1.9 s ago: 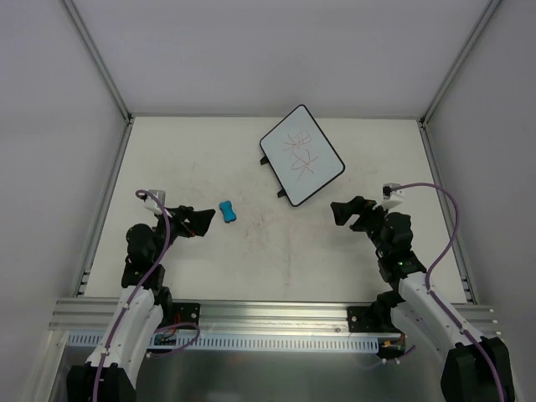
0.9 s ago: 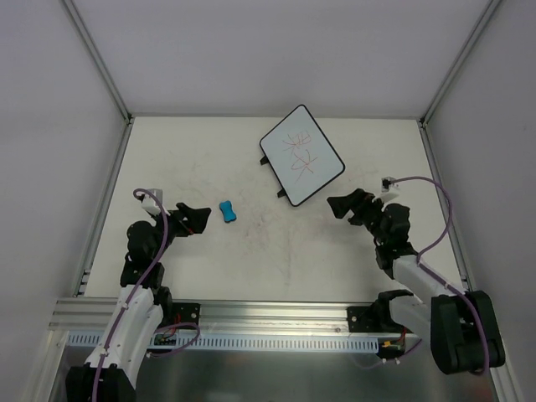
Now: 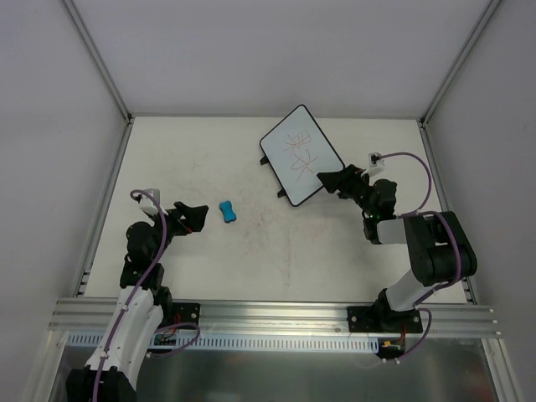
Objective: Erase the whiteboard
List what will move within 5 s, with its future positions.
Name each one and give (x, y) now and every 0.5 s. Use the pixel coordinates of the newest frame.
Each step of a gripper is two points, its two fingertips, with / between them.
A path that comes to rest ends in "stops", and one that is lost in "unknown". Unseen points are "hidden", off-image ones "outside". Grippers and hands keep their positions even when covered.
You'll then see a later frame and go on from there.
left gripper: (200, 231)/(209, 207) (200, 229)/(206, 206) (203, 227)/(210, 207) (214, 216)/(220, 199) (224, 208)/(226, 196) (229, 207)/(234, 201) (222, 210)/(237, 202) (213, 213)/(238, 201) (208, 216)/(239, 201) (213, 214)/(239, 203) (221, 213)/(236, 207)

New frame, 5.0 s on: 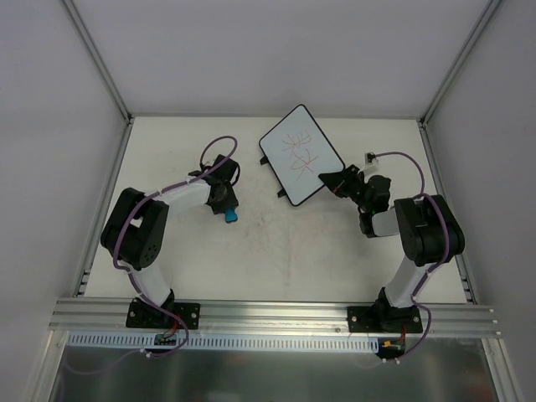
blue bone-shaped eraser: (229, 212) (229, 199) (248, 158) (261, 127) (269, 122) (280, 116) (289, 122) (292, 125) (295, 126) (307, 133) (318, 140)
left gripper: (221, 213)/(236, 207) (222, 201)/(236, 195) (244, 162)/(251, 154) (258, 133)/(263, 123) (266, 129)/(272, 119) (277, 123)/(283, 114) (285, 128)/(292, 119) (288, 131)/(294, 123) (291, 132)/(298, 124) (303, 139)/(309, 130) (315, 146)/(321, 138)

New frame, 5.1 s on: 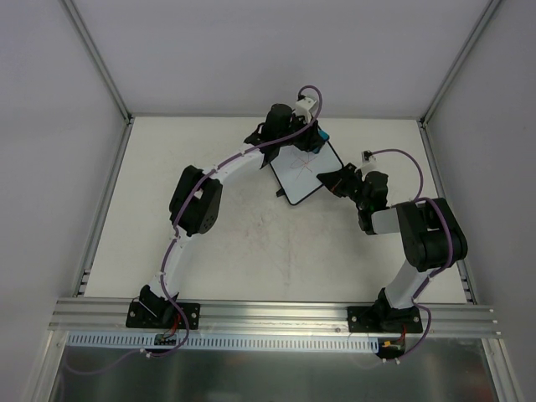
blue bone-shaped eraser: (320, 142) (299, 136) (283, 134) (278, 135) (301, 145) (313, 151) (317, 154) (309, 154) (289, 150) (281, 150) (279, 150)
left gripper: (317, 147)/(322, 139) (296, 140)/(302, 132) (279, 138)/(286, 130) (274, 139)/(282, 131) (297, 149)/(305, 141) (309, 157)/(316, 149) (312, 160)/(319, 152) (305, 159)/(312, 151) (284, 152)/(292, 146) (276, 151)/(283, 145) (273, 152)/(282, 146)

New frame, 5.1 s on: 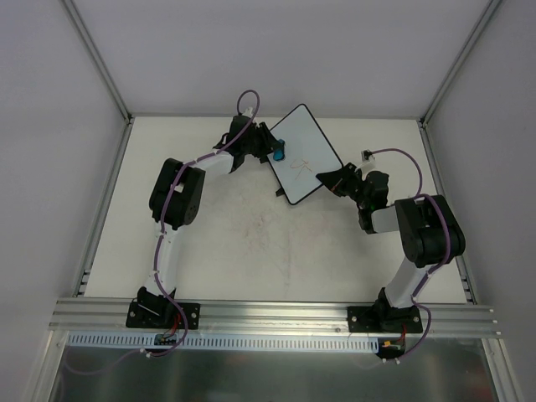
blue bone-shaped eraser: (279, 150) (288, 154) (302, 163) (307, 167) (311, 169) (297, 169) (285, 170) (287, 173) (299, 178) (309, 180) (315, 171)
left gripper: (273, 152)/(281, 146) (283, 157)/(291, 151) (297, 168)/(305, 160) (303, 172)/(310, 165) (307, 175)/(314, 168) (292, 173)/(300, 166) (280, 173)/(288, 166) (282, 176)/(290, 170) (294, 183)/(302, 176) (304, 185)/(312, 177) (310, 176)/(318, 169)

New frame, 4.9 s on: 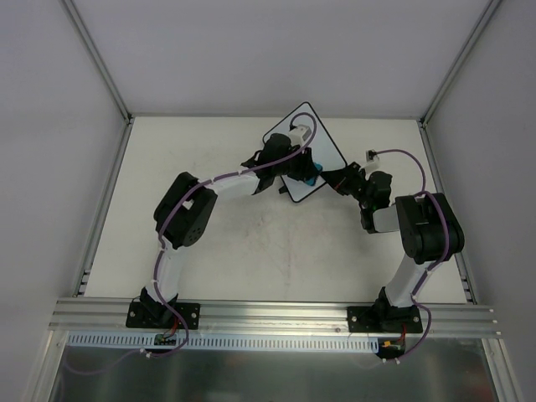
blue bone-shaped eraser: (313, 174) (320, 159) (315, 150) (297, 152) (264, 166) (242, 168) (230, 182) (229, 188) stops
left gripper: (309, 179)/(317, 172) (316, 164)/(322, 157) (310, 155)/(318, 147) (293, 156)/(301, 149) (260, 170)/(267, 164) (238, 175)/(246, 170) (223, 184)/(237, 180) (219, 188)/(239, 183) (217, 188)/(242, 181) stops

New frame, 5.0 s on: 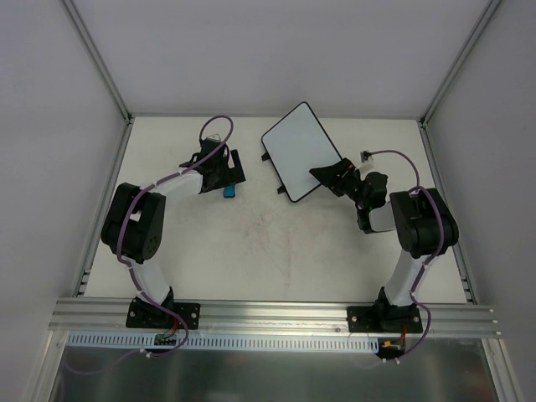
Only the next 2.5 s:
left gripper: (216, 188)/(245, 180) (218, 189)/(243, 181) (216, 196)/(234, 188) (213, 207)/(225, 199) (213, 216)/(218, 202) (210, 227)/(212, 209)
right gripper: (327, 187)/(309, 171) (328, 193)/(312, 177) (333, 199)/(319, 181) (343, 211)/(331, 189) (349, 226)/(342, 203) (352, 234)/(349, 211)

